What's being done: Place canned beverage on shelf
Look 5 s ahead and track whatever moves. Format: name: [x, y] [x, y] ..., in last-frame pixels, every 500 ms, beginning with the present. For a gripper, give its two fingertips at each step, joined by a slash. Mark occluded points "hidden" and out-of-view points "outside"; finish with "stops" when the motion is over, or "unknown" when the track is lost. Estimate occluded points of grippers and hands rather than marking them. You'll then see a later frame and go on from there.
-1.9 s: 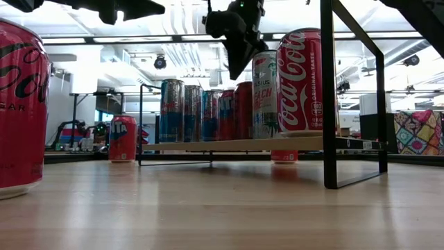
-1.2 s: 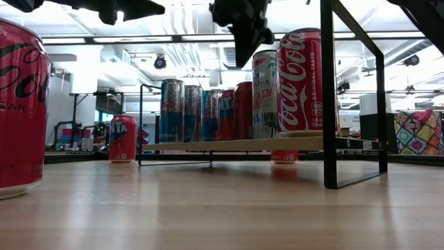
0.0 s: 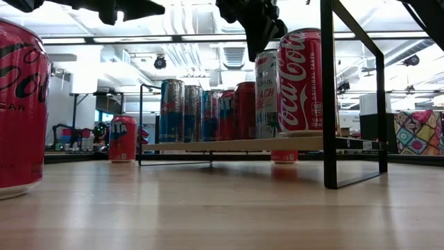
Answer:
robot's left gripper: [164, 11]/[164, 11] [164, 11]/[164, 11] [164, 7]/[164, 7] [164, 5]/[164, 5] [154, 8]/[154, 8] [144, 40]/[144, 40] [145, 42]/[145, 42] [133, 77]/[133, 77] [115, 94]/[115, 94] [116, 96]/[116, 96] [119, 110]/[119, 110]
robot's right gripper: [255, 62]/[255, 62] [256, 54]/[256, 54] [242, 38]/[242, 38] [230, 42]/[230, 42] [252, 47]/[252, 47] [256, 51]/[256, 51] [256, 51]/[256, 51] [263, 38]/[263, 38] [262, 26]/[262, 26] stops

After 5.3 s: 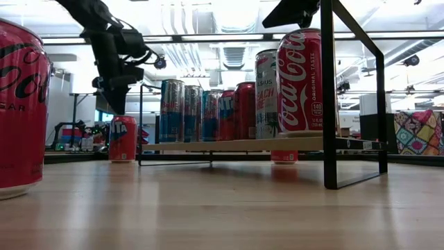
red Fanta can: [123, 140] [123, 140] [123, 140] [123, 140] [123, 140] [123, 140] [123, 140] [122, 134] [127, 90] [153, 22] [180, 2]
robot's left gripper: [118, 115]/[120, 116] [118, 112]/[125, 114] [118, 114]/[126, 115] [113, 114]/[123, 114] [115, 114]/[127, 113] [119, 121]/[131, 120] [113, 131]/[125, 132] [114, 126]/[123, 128] [118, 83]/[129, 84] [136, 19]/[142, 11] outside

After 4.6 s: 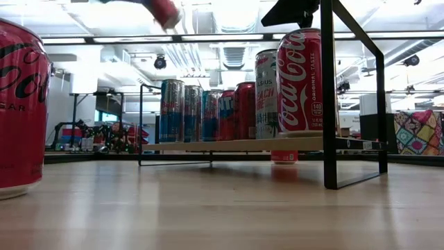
red Fanta can: [160, 8] [185, 0] [182, 29] [195, 73] [196, 98] [197, 102] [198, 105] stops
robot's left gripper: [144, 3]/outside outside [172, 26]/[177, 10] [185, 66]/[193, 61] [189, 91]/[197, 91] [192, 95]/[200, 95] [195, 94]/[203, 94] [195, 92]/[204, 92] [196, 60]/[201, 59] [177, 43]/[172, 41] [172, 79]/[172, 79]
robot's right gripper: [261, 24]/[261, 24] [261, 24]/[261, 24] [261, 24]/[261, 24] [262, 26]/[262, 26] [265, 30]/[265, 30] [265, 30]/[265, 30] [265, 30]/[265, 30] [265, 30]/[265, 30] [263, 27]/[263, 27] [246, 32]/[246, 32] [240, 21]/[240, 21]

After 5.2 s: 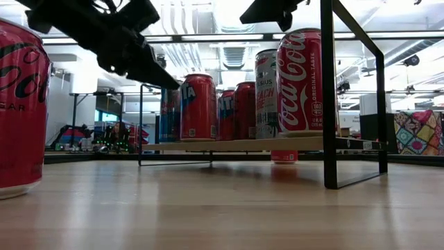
robot's left gripper: [179, 86]/[179, 86] [189, 100]/[189, 100] [194, 75]/[194, 75] [169, 4]/[169, 4] outside stops
robot's right gripper: [239, 21]/[239, 21] [239, 23]/[239, 23] [238, 23]/[239, 23] [217, 31]/[217, 31] [203, 49]/[203, 49] [202, 54]/[202, 54] [188, 46]/[188, 46] [187, 63]/[187, 63] [188, 68]/[188, 68] [191, 73]/[191, 73] [196, 79]/[196, 79]

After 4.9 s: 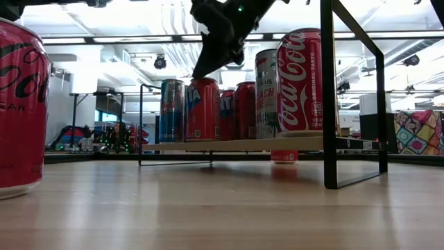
robot's right gripper: [194, 78]/[194, 78] [197, 76]/[197, 76] [201, 86]/[201, 86] [202, 70]/[202, 70] [208, 73]/[208, 73] [211, 75]/[211, 75] [209, 78]/[209, 78] [212, 86]/[212, 86] [214, 87]/[214, 87] [210, 79]/[210, 79] [212, 84]/[212, 84]

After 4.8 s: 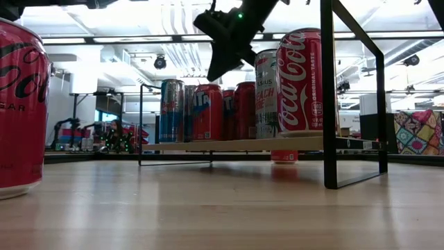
robot's right gripper: [209, 81]/[209, 81] [214, 86]/[214, 86] [215, 86]/[215, 86] [210, 72]/[210, 72] [214, 83]/[214, 83] [213, 89]/[213, 89] [217, 90]/[217, 90] [215, 78]/[215, 78] [216, 72]/[216, 72] [210, 37]/[210, 37] [244, 14]/[244, 14]

